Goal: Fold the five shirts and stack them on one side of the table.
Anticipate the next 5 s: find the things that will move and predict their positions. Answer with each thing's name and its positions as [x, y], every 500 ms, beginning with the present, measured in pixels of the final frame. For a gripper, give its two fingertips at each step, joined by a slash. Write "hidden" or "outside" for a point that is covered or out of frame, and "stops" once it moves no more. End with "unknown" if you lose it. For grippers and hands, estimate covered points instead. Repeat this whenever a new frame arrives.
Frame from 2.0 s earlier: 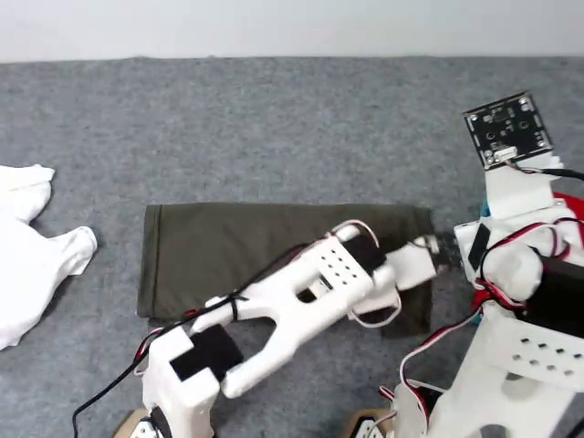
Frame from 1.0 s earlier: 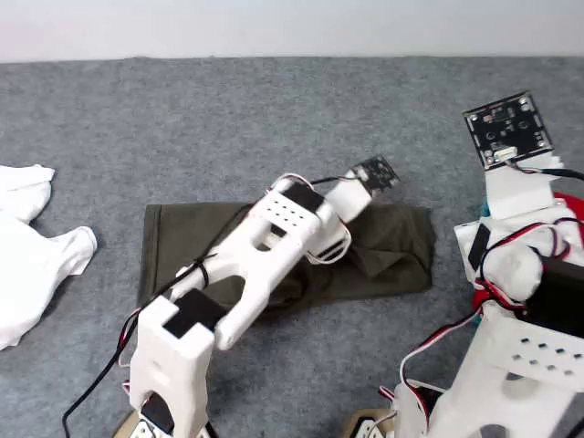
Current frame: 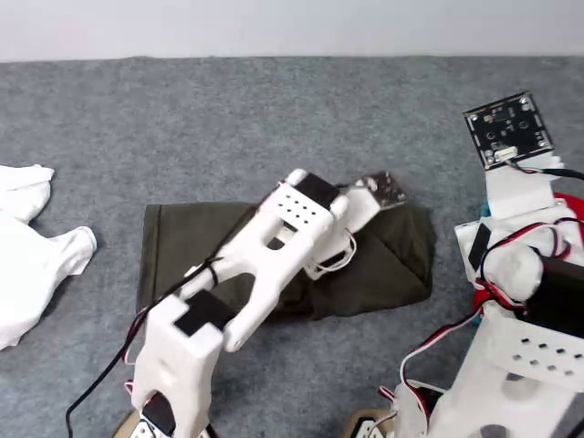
dark olive shirt: [283, 260] [282, 259] [282, 259] [282, 259] [282, 259] [282, 259] [282, 259] [282, 259] [283, 258] [287, 255] [292, 252]
left gripper: [312, 272]/[319, 276] [307, 235]/[313, 240] [328, 254]/[334, 258] [322, 268]/[328, 273] [322, 258]/[329, 262] [223, 245]/[249, 250] [125, 243]/[169, 248] [140, 268]/[175, 272] [163, 258]/[171, 260] [204, 236]/[212, 238] [245, 214]/[253, 216]
right gripper: [493, 260]/[480, 263] [493, 261]/[480, 264] [492, 262]/[479, 264] [492, 262]/[479, 265] [490, 268]/[478, 270] [488, 271]/[475, 274] [486, 273]/[474, 276] [486, 275]/[473, 278] [487, 285]/[474, 288] [494, 286]/[482, 288] [502, 287]/[489, 289]

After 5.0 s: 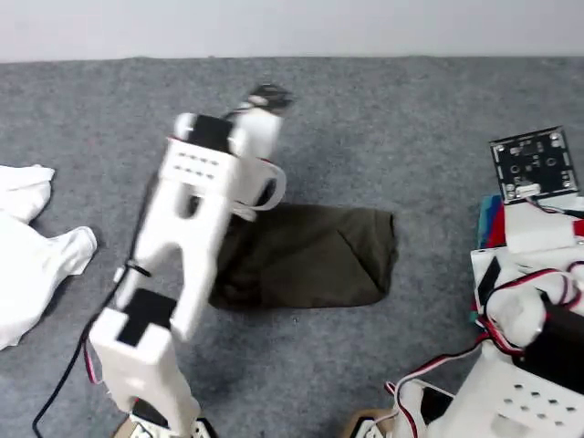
dark olive shirt: [292, 252] [310, 257] [327, 262] [338, 271] [338, 280] stops
left gripper: [245, 214]/[253, 216] [299, 239]/[306, 243] [353, 264]/[359, 269] [360, 261]/[370, 269] [333, 264]/[347, 273] [367, 312]/[376, 320] [342, 261]/[352, 269] [348, 264]/[358, 270] [360, 272]/[369, 277] [374, 321]/[383, 328] [362, 302]/[371, 310]
right gripper: [502, 287]/[489, 289] [501, 289]/[488, 291] [500, 290]/[487, 292] [498, 293]/[486, 294] [497, 295]/[485, 297] stops

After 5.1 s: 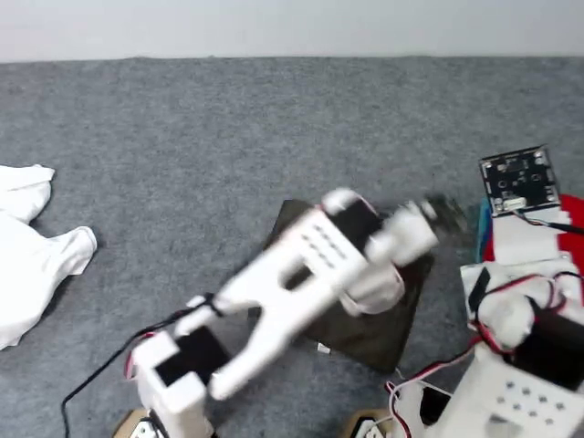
dark olive shirt: [338, 280] [338, 280] [338, 280] [338, 280] [338, 280] [335, 270] [336, 262] [336, 260] [333, 259] stops
left gripper: [359, 295]/[368, 302] [257, 256]/[267, 261] [156, 218]/[166, 221] [114, 203]/[125, 204] [113, 203]/[124, 204] [115, 211]/[126, 213] [107, 218]/[118, 220] [97, 221]/[108, 222] [92, 223]/[103, 225] [87, 226]/[98, 228] [86, 226]/[97, 228]
right gripper: [493, 297]/[480, 299] [464, 279]/[448, 281] [436, 260]/[415, 264] [419, 256]/[401, 259] [412, 257]/[401, 259] [398, 226]/[390, 229] [402, 203]/[391, 206] [380, 206]/[369, 210] [330, 216]/[320, 220] [279, 225]/[272, 230] [281, 218]/[273, 222]

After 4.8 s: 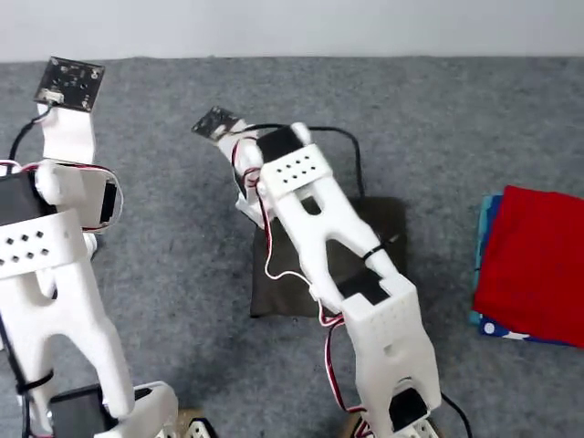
dark olive shirt: [330, 258] [330, 258] [330, 258] [330, 258] [332, 258] [336, 254] [338, 240] [334, 226] stops
right gripper: [267, 219]/[260, 224] [301, 215]/[292, 219] [361, 240]/[347, 243] [383, 262]/[357, 265] [380, 260]/[365, 262] [378, 244]/[371, 248] [373, 210]/[368, 216] [373, 186]/[365, 192] [381, 192]/[362, 193] [372, 218]/[343, 209] [359, 225]/[329, 213]

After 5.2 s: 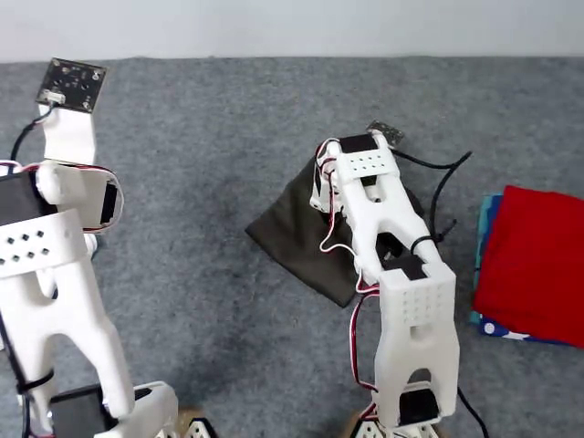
dark olive shirt: [335, 223] [339, 219] [345, 224] [444, 203] [518, 212] [537, 253] [541, 255] [546, 257] [546, 260] [544, 263] [542, 264]
right gripper: [355, 227]/[328, 216] [349, 220]/[340, 216] [356, 218]/[348, 215] [453, 192]/[443, 191] [536, 203]/[527, 201] [579, 240]/[571, 235] outside outside outside [543, 235]/[527, 227] [544, 245]/[529, 237]

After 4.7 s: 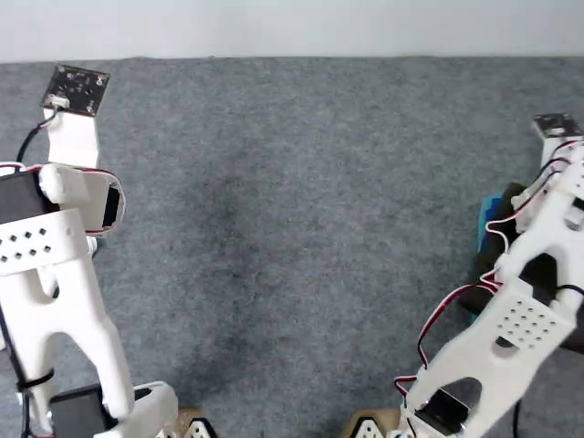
white shirt: [23, 254] [23, 254] [23, 254] [23, 254] [23, 254] [27, 252] [69, 243] [140, 235] [181, 241] [223, 248] [239, 250]
left gripper: [87, 230]/[98, 232] [85, 241]/[98, 244] [77, 257]/[97, 258] [59, 268]/[85, 268] [64, 262]/[80, 263] [79, 242]/[88, 244] [143, 215]/[151, 218] [210, 205]/[220, 208] [190, 197]/[206, 198] [170, 188]/[191, 189] [137, 197]/[157, 197]
right gripper: [543, 235]/[527, 227] [545, 251]/[530, 244] [534, 276]/[520, 270] [511, 300]/[498, 294] [508, 303]/[495, 297] [508, 303]/[495, 297] [509, 303]/[497, 297] [506, 299]/[493, 294] [494, 293]/[480, 289] [481, 286]/[467, 283] [428, 265]/[413, 266]

